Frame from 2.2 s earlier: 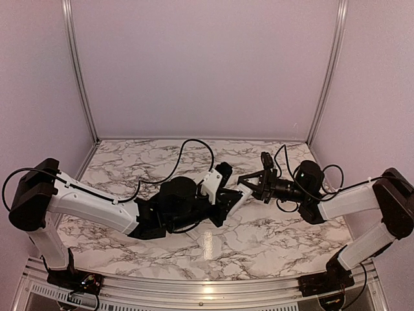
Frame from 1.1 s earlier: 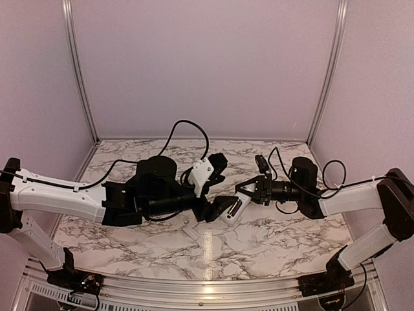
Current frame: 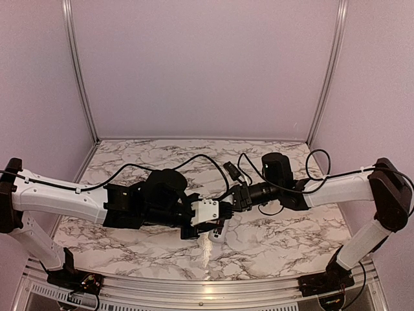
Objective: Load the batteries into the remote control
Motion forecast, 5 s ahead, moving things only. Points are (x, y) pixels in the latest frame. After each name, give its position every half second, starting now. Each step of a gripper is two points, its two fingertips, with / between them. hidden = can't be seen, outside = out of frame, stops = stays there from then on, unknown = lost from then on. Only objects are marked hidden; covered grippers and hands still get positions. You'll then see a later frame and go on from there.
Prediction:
white remote control: (222, 219) (220, 222) (219, 222) (219, 222) (219, 223) (219, 225) (219, 227) stops
black and copper battery: (219, 226) (217, 229) (216, 230) (215, 230) (215, 231) (216, 233) (216, 235) stops
robot's left gripper: (222, 216)/(222, 226) (222, 219)/(222, 228) (220, 217)/(220, 229) (219, 215)/(220, 228) (219, 218)/(219, 227) (219, 219)/(219, 228) (219, 222)/(218, 232) (215, 220)/(214, 233) (217, 223)/(216, 236) (221, 223)/(220, 234) (221, 227)/(220, 234)
robot's right gripper: (214, 205)/(215, 206) (211, 207)/(212, 208) (211, 208)/(212, 209) (210, 208)/(211, 209) (210, 209)/(211, 210) (211, 211)/(212, 212) (210, 214)/(211, 215) stops

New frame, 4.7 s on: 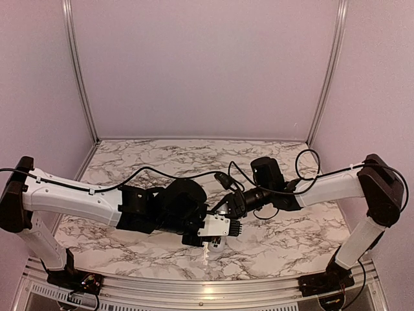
white remote control: (219, 228) (220, 229) (220, 229) (221, 229) (222, 229) (222, 228) (223, 219) (224, 209) (225, 205) stops
black and copper battery: (216, 237) (217, 238) (217, 238) (218, 239) hidden hidden (219, 223) (220, 214) (221, 210) (221, 209) hidden
robot's left gripper: (221, 225)/(220, 235) (221, 228)/(220, 233) (222, 230)/(221, 234) (222, 232)/(221, 234) (223, 233)/(222, 236) (222, 236)/(222, 240) (212, 205)/(217, 229) (193, 186)/(207, 203) (214, 207)/(224, 218) (217, 206)/(223, 210) (211, 198)/(228, 213)
robot's right gripper: (209, 216)/(210, 217) (209, 216)/(211, 218) (210, 217)/(211, 218) (211, 217)/(212, 218) (212, 217)/(213, 218) (213, 215)/(214, 217) (214, 204)/(215, 205) (219, 191)/(220, 192) (219, 188)/(220, 188) (218, 188)/(219, 189) (223, 189)/(224, 190)

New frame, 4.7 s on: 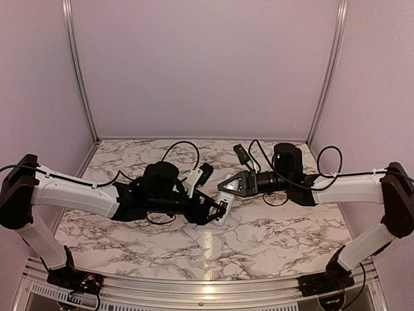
white remote control: (225, 203) (228, 205) (232, 207) (232, 206) (232, 208) (230, 210) (229, 214) (233, 212) (239, 210) stops
black and copper battery: (221, 209) hidden hidden hidden hidden hidden hidden (224, 213) (229, 212) stops
robot's left gripper: (213, 202)/(225, 211) (217, 196)/(235, 212) (220, 203)/(236, 216) (224, 205)/(235, 214) (222, 208)/(231, 218) (217, 209)/(224, 221) (216, 213)/(221, 226) (202, 202)/(207, 226) (188, 214)/(186, 234) (189, 222)/(184, 240) (191, 224)/(187, 241)
robot's right gripper: (219, 187)/(219, 188) (224, 191)/(226, 192) (227, 193)/(229, 195) (228, 192)/(230, 194) (227, 195)/(230, 197) (227, 198)/(229, 202) (227, 209)/(228, 210) (235, 203)/(236, 205) (246, 201)/(247, 203) stops

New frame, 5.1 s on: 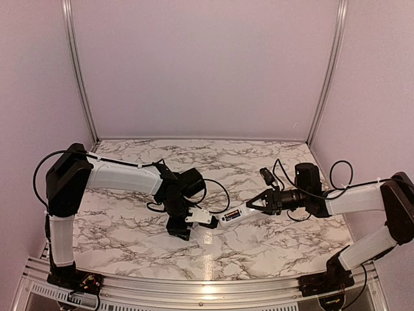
white remote control: (242, 212) (243, 213) (243, 215) (241, 216) (235, 218) (231, 218) stops
black and copper battery: (232, 214) (232, 215) (232, 217) (230, 218) (224, 219) hidden hidden hidden hidden hidden hidden
white battery cover: (191, 233) (191, 235) (196, 230) (208, 217) (222, 212) (221, 218) stops
robot's left gripper: (190, 227)/(187, 240) (186, 232)/(184, 242) (185, 232)/(185, 238) (204, 212)/(206, 219) (212, 213)/(213, 220) (211, 217)/(213, 225) (212, 218)/(214, 226) (212, 216)/(214, 228) (212, 217)/(215, 230) (213, 218)/(216, 232) (210, 214)/(213, 232)
robot's right gripper: (247, 204)/(248, 206) (248, 205)/(248, 207) (248, 207)/(249, 209) (248, 205)/(249, 207) (239, 210)/(240, 212) (236, 210)/(237, 212) (235, 211)/(236, 213) (235, 212)/(236, 215) (236, 213)/(236, 216) (236, 212)/(236, 214) (236, 210)/(236, 212)

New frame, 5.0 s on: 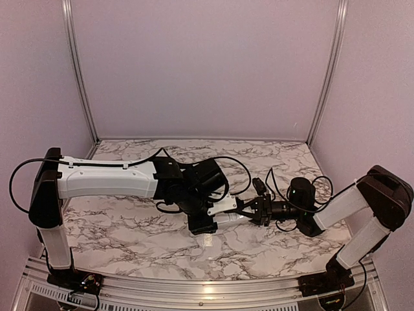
white remote control: (231, 219) (229, 216) (229, 212) stops
robot's left gripper: (211, 215)/(213, 232) (199, 179)/(210, 210) (183, 176)/(198, 196) (190, 195)/(200, 211) (193, 200)/(202, 215) (196, 203)/(204, 217) (198, 203)/(206, 218) (198, 204)/(206, 219) (197, 197)/(204, 214) (199, 200)/(205, 213) (199, 202)/(206, 215)
robot's right gripper: (236, 210)/(236, 213) (237, 208)/(237, 210) (238, 203)/(238, 205) stops

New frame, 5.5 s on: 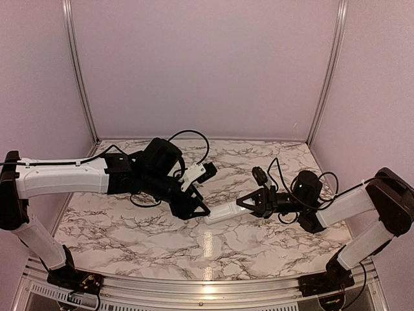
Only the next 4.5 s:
robot's left gripper: (202, 200)/(209, 213) (203, 201)/(210, 213) (200, 202)/(207, 214) (193, 197)/(201, 211) (192, 199)/(203, 209) (199, 204)/(210, 208) stops

